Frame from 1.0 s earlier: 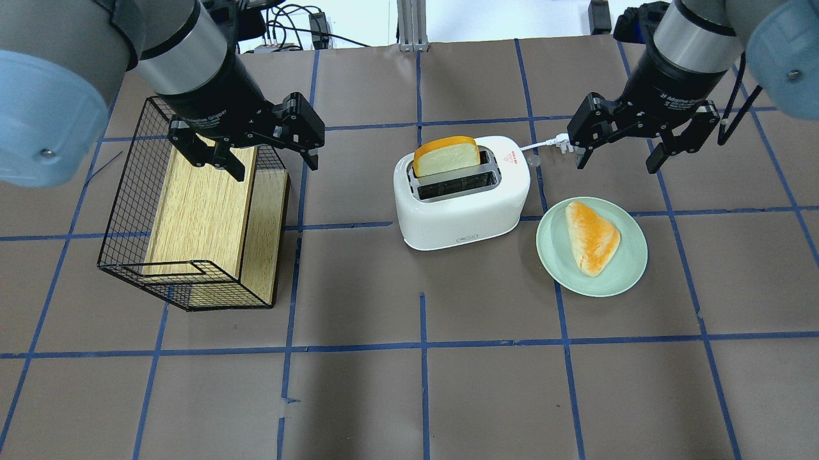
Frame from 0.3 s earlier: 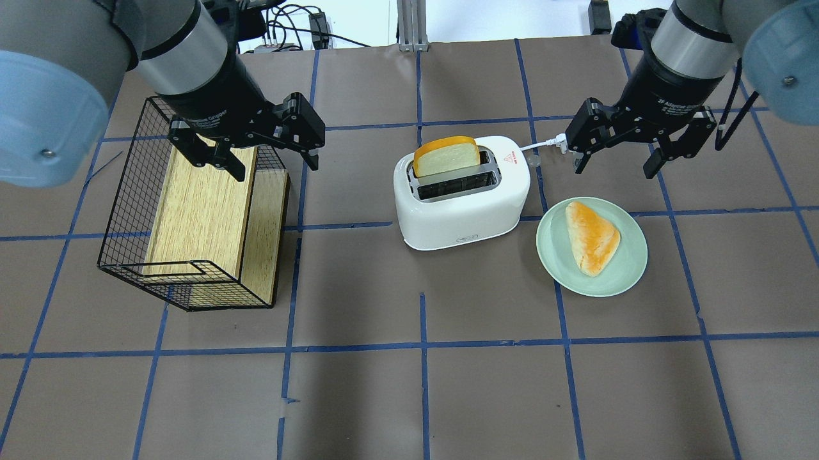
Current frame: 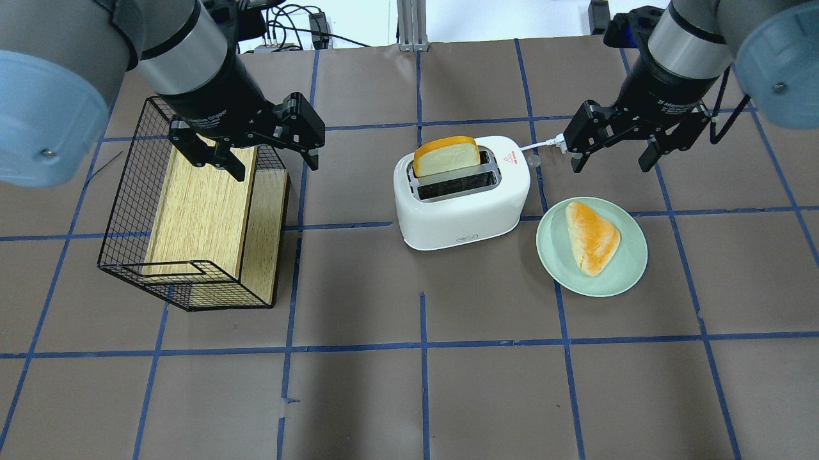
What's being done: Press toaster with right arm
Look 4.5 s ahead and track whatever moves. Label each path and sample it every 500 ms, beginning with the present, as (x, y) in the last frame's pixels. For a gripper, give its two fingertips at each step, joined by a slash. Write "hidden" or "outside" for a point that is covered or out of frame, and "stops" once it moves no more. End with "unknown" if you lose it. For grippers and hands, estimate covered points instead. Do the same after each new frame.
right gripper: (576, 170)/(644, 170) (568, 185)/(579, 191) (568, 162)/(579, 168) (544, 157)/(555, 164) (537, 165)/(546, 170) (534, 168)/(543, 173) (533, 172)/(541, 175) (534, 174)/(542, 178) (535, 173)/(543, 177) (538, 157)/(544, 162)

